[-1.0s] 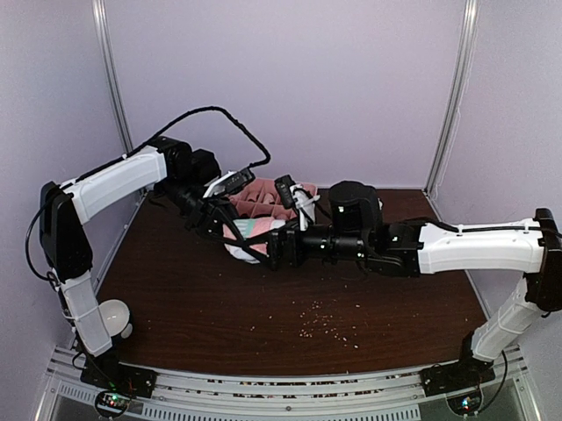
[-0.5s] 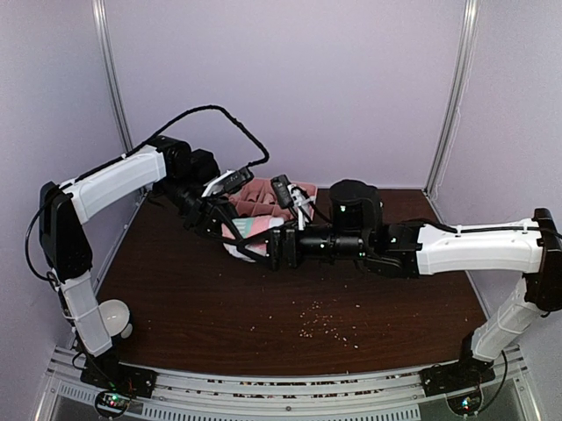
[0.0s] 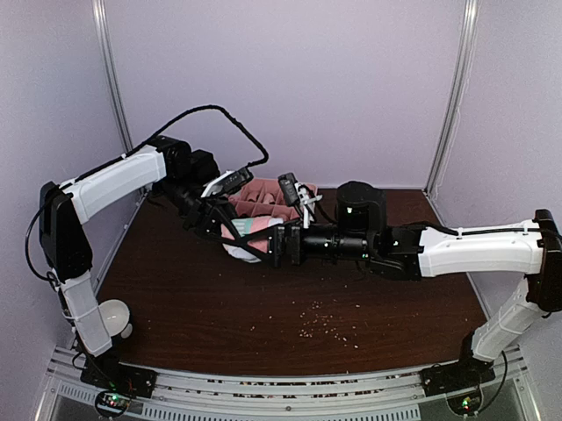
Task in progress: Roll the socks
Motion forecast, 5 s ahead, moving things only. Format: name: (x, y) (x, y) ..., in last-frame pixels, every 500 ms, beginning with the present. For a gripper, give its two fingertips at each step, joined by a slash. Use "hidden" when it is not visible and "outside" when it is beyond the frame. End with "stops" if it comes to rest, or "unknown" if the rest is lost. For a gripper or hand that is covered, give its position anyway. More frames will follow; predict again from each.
pink, mint and white rolled socks: (252, 238) (250, 236) (249, 234) (248, 232) (276, 207) (286, 205) (296, 202) (302, 203) (306, 208) (310, 212) (311, 215)
robot's left gripper: (247, 241)/(241, 243) (245, 240)/(240, 242) (244, 239)/(239, 241) (242, 237)/(237, 239) (235, 224)/(228, 240) (182, 216)/(194, 234) (176, 216)/(190, 235) stops
robot's right gripper: (241, 241)/(262, 232) (240, 237)/(255, 235) (240, 243)/(250, 241) (243, 239)/(244, 239) (273, 213)/(276, 213) (285, 208)/(289, 209) (300, 204)/(304, 204) (303, 215)/(307, 215) (290, 215)/(313, 217) (292, 198)/(324, 200) (285, 199)/(317, 203)

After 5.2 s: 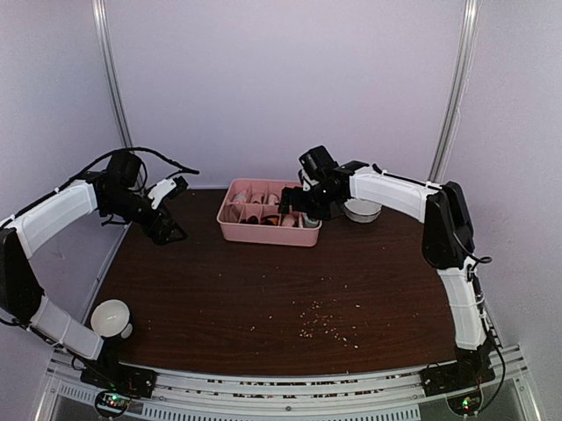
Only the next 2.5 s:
robot's left gripper: (171, 216)/(186, 236) (168, 217)/(183, 238) (130, 212)/(153, 228) (137, 227)/(162, 239) (129, 231)/(157, 239) (125, 222)/(153, 229)
robot's right gripper: (282, 209)/(311, 214) (282, 209)/(311, 215) (324, 208)/(354, 209) (402, 231)/(436, 228) (427, 234)/(460, 236) (425, 219)/(456, 221)

